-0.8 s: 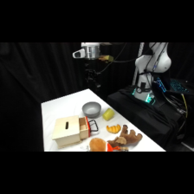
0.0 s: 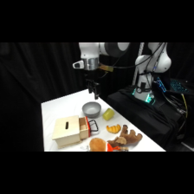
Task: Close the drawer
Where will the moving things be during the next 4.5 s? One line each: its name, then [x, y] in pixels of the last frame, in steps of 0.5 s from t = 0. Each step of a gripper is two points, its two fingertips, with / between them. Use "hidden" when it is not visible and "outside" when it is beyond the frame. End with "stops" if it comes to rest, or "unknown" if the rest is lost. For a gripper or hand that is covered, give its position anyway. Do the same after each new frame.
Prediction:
wooden drawer with red front and black handle: [86, 128] [86, 128] [86, 128] [86, 128] [86, 128] [83, 128] [78, 130] stops
black robot gripper: [90, 92]/[96, 99] [91, 102]/[96, 109] [92, 110]/[97, 117] [93, 119]/[96, 123] [92, 124]/[94, 126] [88, 127]/[88, 128] [81, 128]/[82, 130] [79, 121]/[80, 122] [78, 112]/[79, 114] [77, 108]/[79, 109]

